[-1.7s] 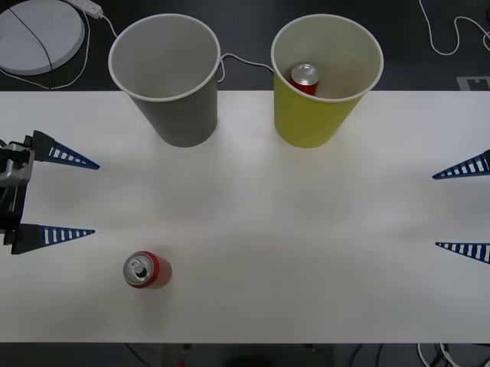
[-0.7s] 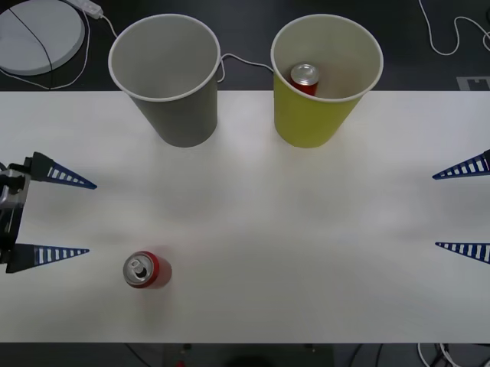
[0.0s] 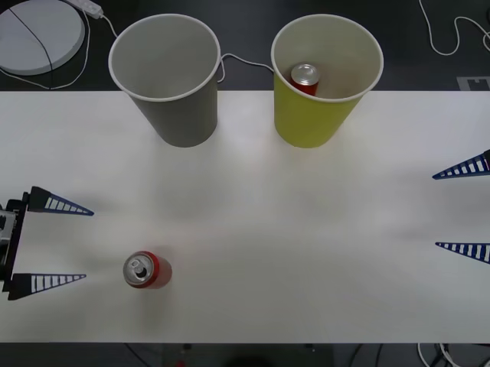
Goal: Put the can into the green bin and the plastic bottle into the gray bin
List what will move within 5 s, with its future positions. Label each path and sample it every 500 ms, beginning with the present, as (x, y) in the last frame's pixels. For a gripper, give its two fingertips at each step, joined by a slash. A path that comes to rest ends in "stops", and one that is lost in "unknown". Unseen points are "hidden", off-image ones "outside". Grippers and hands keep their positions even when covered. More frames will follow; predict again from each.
red soda can: (148, 270) (148, 270) (148, 270) (148, 270) (148, 269) (149, 265) (151, 260) (148, 252) (133, 233) (117, 212) (107, 191)
robot's left gripper: (84, 273)/(93, 216) (90, 286)/(98, 229) (104, 295)/(110, 240) (129, 299)/(131, 245) (153, 298)/(151, 245) (169, 292)/(166, 244) (171, 273)/(170, 260) (167, 261)/(165, 249) (151, 242)/(150, 231) (134, 219)/(134, 208) (121, 201)/(120, 190)

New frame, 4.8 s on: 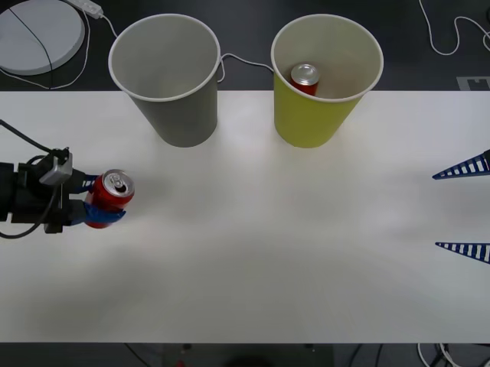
red soda can: (108, 199) (106, 180) (104, 161) (142, 126) (207, 80) (272, 34) (320, 15) (345, 15) (342, 31) (329, 75) (319, 107)
red soda can: (304, 83) (304, 83) (304, 83) (304, 83) (304, 83) (304, 83) (304, 83) (304, 83) (304, 83) (299, 85) (295, 86)
robot's left gripper: (126, 208)/(125, 196) (114, 194)/(112, 182) (111, 175)/(109, 162) (143, 141)/(140, 129) (204, 86)/(199, 75) (283, 41)/(276, 31) (336, 18)/(326, 10) (365, 12)/(355, 4) (372, 12)/outside (372, 25)/outside (327, 17)/outside

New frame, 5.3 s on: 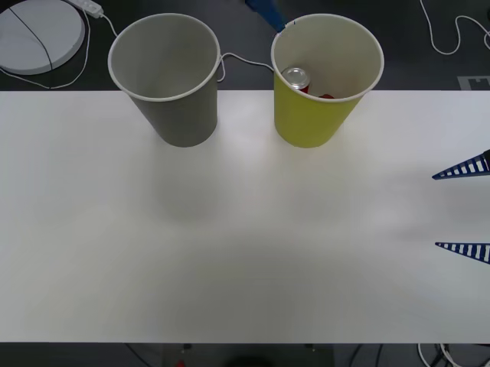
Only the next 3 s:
robot's left gripper: (280, 26)/outside (215, 54)/(200, 8) (149, 97)/(142, 47) (113, 148)/(113, 92) (96, 189)/(104, 130) (99, 219)/(107, 160) (97, 227)/(105, 169)

